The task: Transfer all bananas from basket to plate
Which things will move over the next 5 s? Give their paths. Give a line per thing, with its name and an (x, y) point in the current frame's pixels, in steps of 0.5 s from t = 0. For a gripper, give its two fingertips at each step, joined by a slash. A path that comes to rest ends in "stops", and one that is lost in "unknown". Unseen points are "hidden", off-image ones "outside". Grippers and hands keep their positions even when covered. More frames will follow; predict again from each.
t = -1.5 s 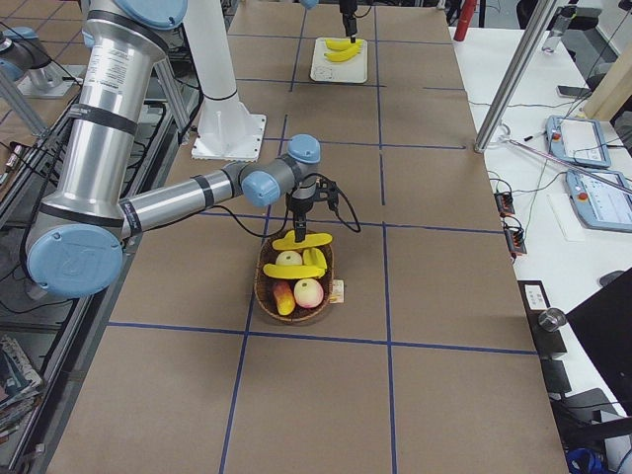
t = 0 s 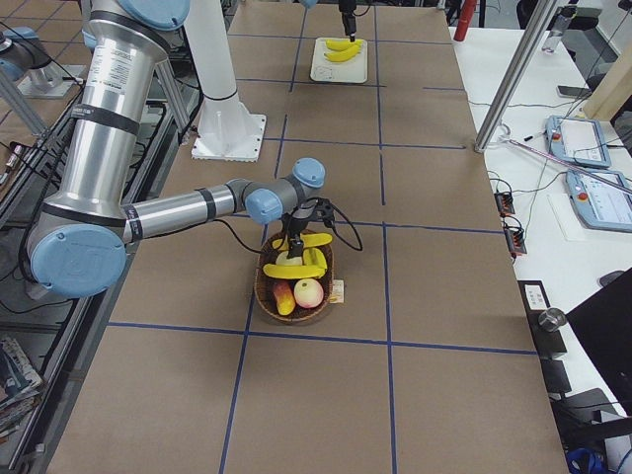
straighter yellow banana: (302, 241) (301, 239) (300, 237) (312, 223) (327, 205) (338, 163) (346, 119) (340, 107) (333, 95) (328, 87) (327, 88)
robot's left gripper: (348, 37)/(353, 43) (348, 37)/(352, 43) (348, 37)/(352, 43) (348, 37)/(352, 43) (348, 38)/(352, 44) (354, 48)/(358, 52) (348, 65)/(354, 63) (341, 84)/(348, 77) (336, 88)/(342, 80) (325, 94)/(331, 86) (324, 95)/(326, 92)
robot's right gripper: (285, 233)/(290, 256) (286, 236)/(290, 255) (285, 237)/(288, 248) (290, 232)/(292, 243) (307, 210)/(309, 222) (329, 160)/(331, 170) (325, 117)/(326, 127) (315, 95)/(316, 105) (308, 89)/(310, 99) stops

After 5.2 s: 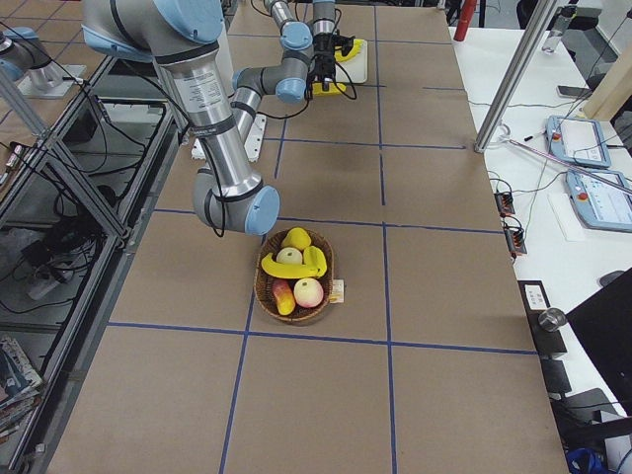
straighter yellow banana: (327, 89) (328, 91) (332, 80) (336, 67) (339, 57) (340, 54) (340, 57) stops
robot's left gripper: (324, 95)/(326, 92) (325, 96)/(327, 93) (340, 97)/(342, 97) (344, 75)/(346, 78) (344, 58)/(346, 62) (345, 55)/(346, 59) (344, 57)/(345, 61) (343, 58)/(345, 63) (346, 48)/(351, 59) (350, 40)/(355, 50) (352, 38)/(356, 46)
robot's right gripper: (308, 88)/(310, 99) (307, 78)/(309, 101) (308, 76)/(309, 100) (309, 78)/(311, 101) (312, 88)/(313, 111) (318, 105)/(318, 127) (319, 106)/(318, 128) (319, 104)/(319, 127) (318, 107)/(318, 130) (318, 137)/(314, 160) (309, 169)/(306, 192)

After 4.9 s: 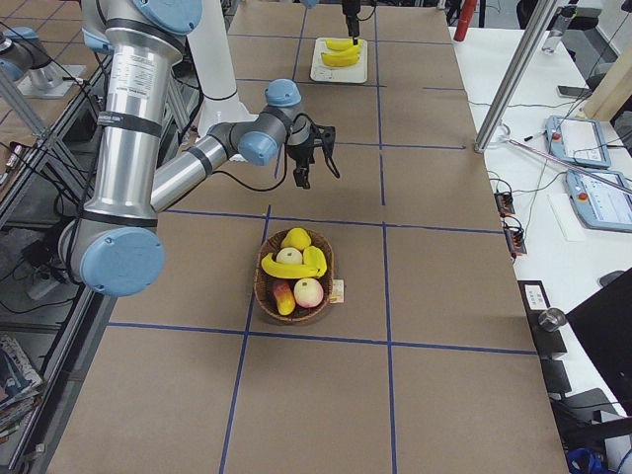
curved yellow banana: (290, 269) (290, 269) (290, 269) (290, 269) (290, 269) (290, 269) (292, 265) (296, 255) (300, 245) (329, 211) (356, 176)
robot's left gripper: (351, 38)/(355, 46) (354, 39)/(359, 47) (352, 44)/(358, 50) (352, 44)/(358, 51) (352, 44)/(358, 51) (352, 44)/(357, 51) (352, 44)/(357, 51) (351, 43)/(357, 50) (351, 43)/(356, 50) (350, 49)/(354, 55) (344, 62)/(344, 64)
robot's right gripper: (312, 164)/(308, 187) (305, 195)/(301, 221) (300, 225)/(293, 252) (294, 243)/(287, 270) (299, 253)/(292, 279) (300, 260)/(292, 287) (299, 266)/(295, 280) (301, 265)/(298, 277) (304, 246)/(301, 259) (336, 212)/(333, 225) (359, 170)/(355, 181)

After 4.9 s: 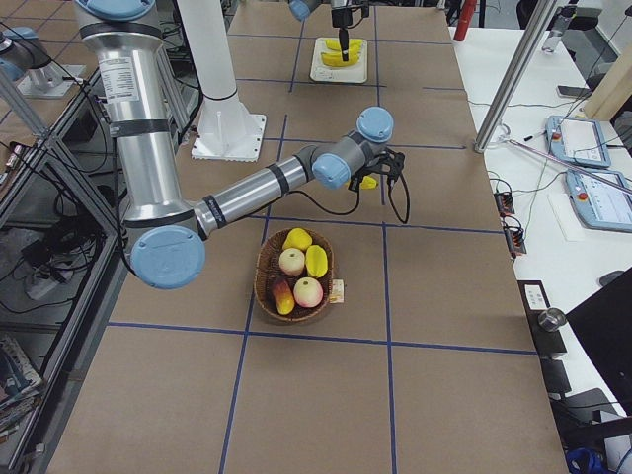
curved yellow banana: (357, 180) (351, 157) (346, 135) (341, 121) (335, 116) (332, 116) (328, 116) stops
robot's left gripper: (346, 60)/(346, 63) (340, 71)/(337, 70) (337, 83)/(331, 78) (334, 92)/(325, 86) (326, 100)/(317, 95) (326, 104)/(317, 99) (327, 106)/(318, 101) (324, 108)/(314, 102) (319, 110)/(310, 104) (317, 113)/(308, 108) (314, 113)/(309, 110)
robot's right gripper: (357, 178)/(353, 189) (357, 141)/(353, 150) (350, 127)/(345, 136) (344, 118)/(339, 127) (343, 119)/(338, 127) (339, 119)/(334, 127) (334, 120)/(329, 127) (333, 116)/(328, 123) stops

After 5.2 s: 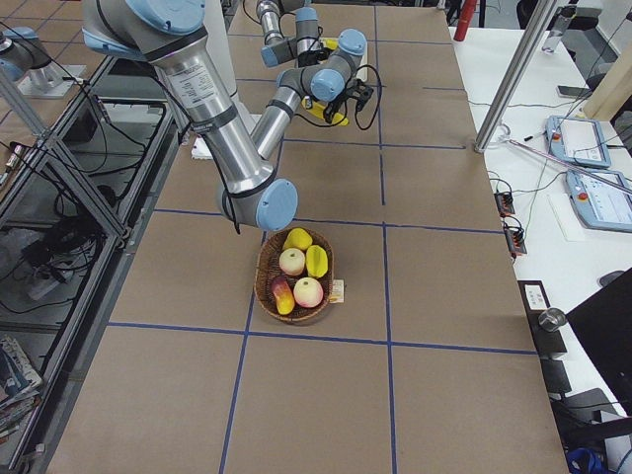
curved yellow banana: (326, 113) (326, 112) (326, 111) (329, 94) (334, 60) (337, 56) (338, 60) (338, 63) (337, 66) stops
robot's left gripper: (314, 113)/(309, 110) (313, 112)/(309, 110) (316, 111)/(312, 108) (328, 93)/(325, 91) (343, 62)/(341, 60) (352, 42)/(352, 43) (344, 52)/(344, 56) (339, 61)/(339, 65) (339, 63)/(339, 68) (336, 56)/(336, 66) (339, 27)/(337, 40)
robot's right gripper: (334, 116)/(329, 123) (338, 109)/(327, 125) (344, 105)/(332, 123) (355, 109)/(344, 130) (362, 116)/(352, 138) (368, 131)/(360, 154) (368, 138)/(360, 161) (369, 138)/(361, 162) (369, 138)/(361, 162) (370, 139)/(362, 163) (364, 169)/(363, 193)

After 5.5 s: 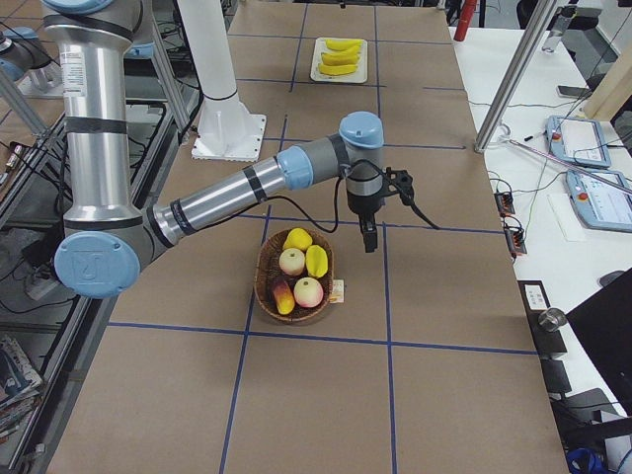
robot's left gripper: outside/(344, 9) outside outside stops
robot's right gripper: (364, 224)/(370, 251) (352, 269)/(359, 302) (339, 286)/(344, 321) (335, 298)/(336, 335) (329, 305)/(328, 344) (326, 318)/(325, 357) (325, 330)/(325, 369) (328, 328)/(327, 368) stops

